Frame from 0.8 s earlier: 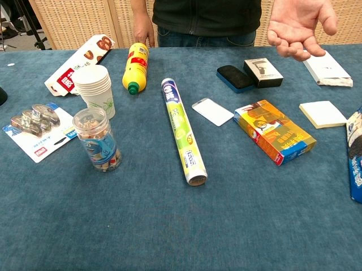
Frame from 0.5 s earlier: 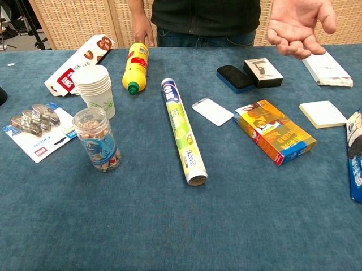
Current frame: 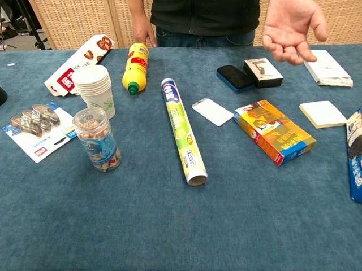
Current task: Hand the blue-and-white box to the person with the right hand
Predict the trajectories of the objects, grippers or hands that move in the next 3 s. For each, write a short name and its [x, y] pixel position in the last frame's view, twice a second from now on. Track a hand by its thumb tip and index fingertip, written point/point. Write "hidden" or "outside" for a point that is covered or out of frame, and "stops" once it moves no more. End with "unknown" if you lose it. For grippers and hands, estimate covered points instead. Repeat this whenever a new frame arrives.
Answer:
blue-and-white Oreo box: [360, 154] [360, 154] [360, 139] [360, 89] [344, 29] [313, 22] [298, 24]
human hand on the right: [322, 40]/[315, 60] [305, 61]/[298, 80] [310, 60]/[302, 79] [314, 59]/[307, 78] [321, 56]/[314, 74] [325, 47]/[319, 63] [324, 37]/[317, 53]
black robot hand: outside [337, 147]/[329, 128] outside outside outside [291, 40]/[303, 13] [264, 39]/[279, 14]

